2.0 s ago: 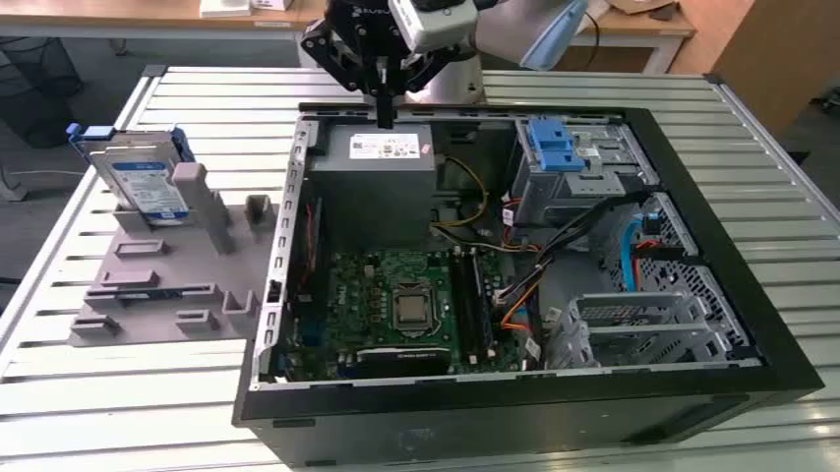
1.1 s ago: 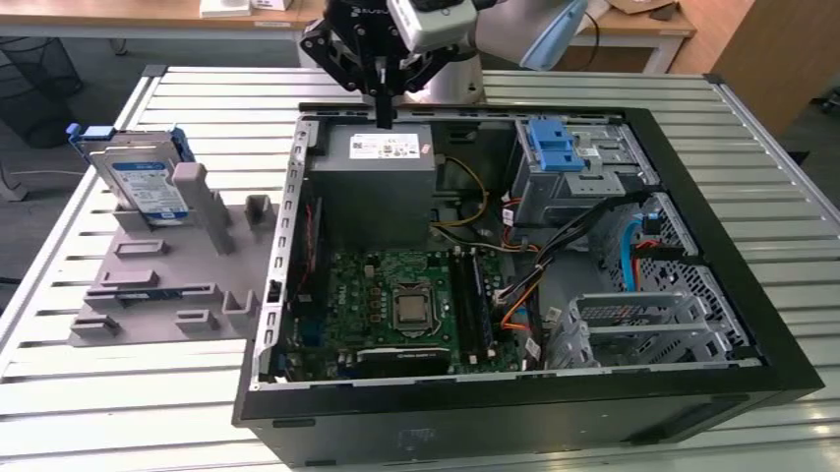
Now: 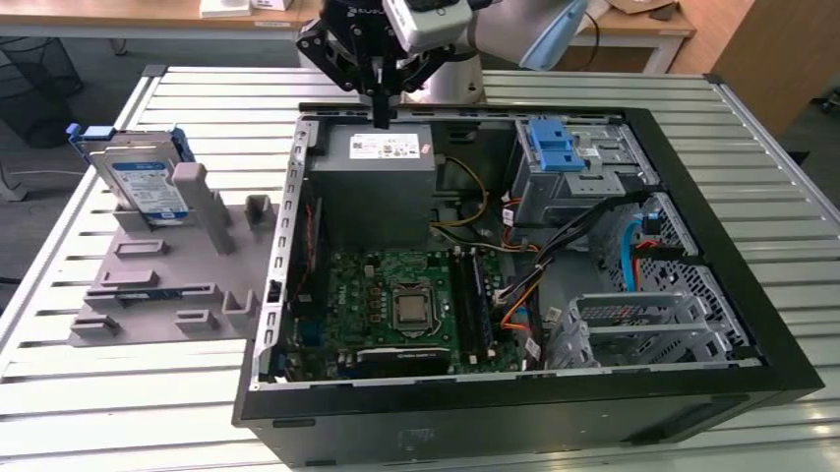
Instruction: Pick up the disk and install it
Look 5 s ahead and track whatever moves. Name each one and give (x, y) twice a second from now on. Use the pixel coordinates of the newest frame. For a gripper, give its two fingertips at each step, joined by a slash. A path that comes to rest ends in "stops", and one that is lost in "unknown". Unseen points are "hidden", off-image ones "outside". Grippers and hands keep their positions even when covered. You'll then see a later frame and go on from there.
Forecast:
black robot gripper: (378, 128)/(386, 128) (376, 128)/(383, 128) (374, 128)/(382, 128) (374, 128)/(382, 128) (373, 129)/(381, 129) (371, 129)/(379, 129) (369, 130)/(377, 130) (365, 131)/(373, 131) (362, 131)/(370, 131) stops

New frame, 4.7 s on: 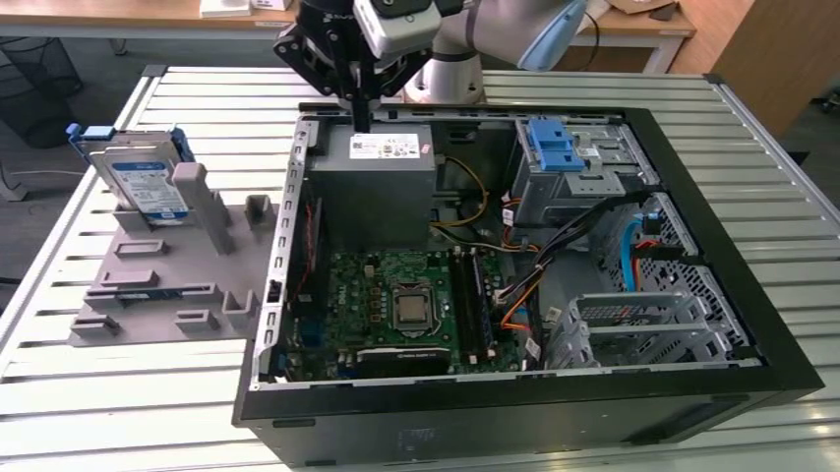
black robot gripper: (358, 132)/(366, 132) (357, 132)/(365, 132) (355, 133)/(363, 133) (352, 133)/(360, 133) (350, 133)/(358, 133) (348, 133)/(355, 133) (345, 134)/(353, 134) (343, 134)/(351, 134) stops

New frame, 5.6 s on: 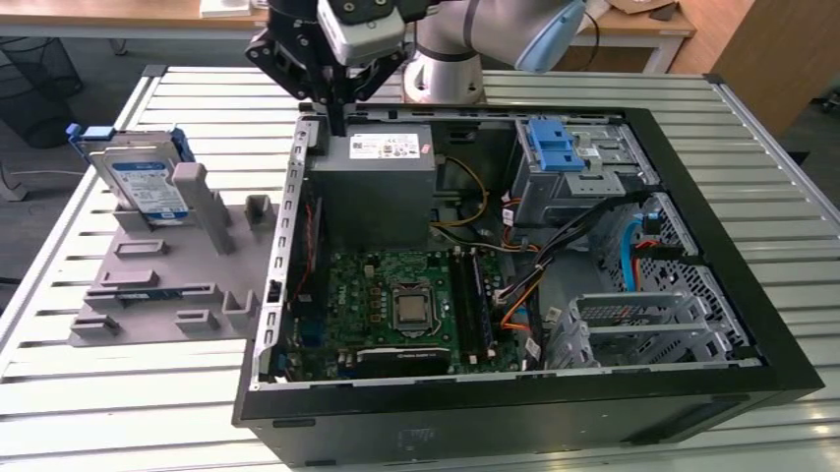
black robot gripper: (335, 136)/(343, 136) (333, 137)/(341, 137) (332, 137)/(340, 137) (330, 137)/(338, 137) (329, 138)/(337, 138) (327, 138)/(335, 138) (325, 139)/(333, 139) (324, 139)/(331, 139) stops

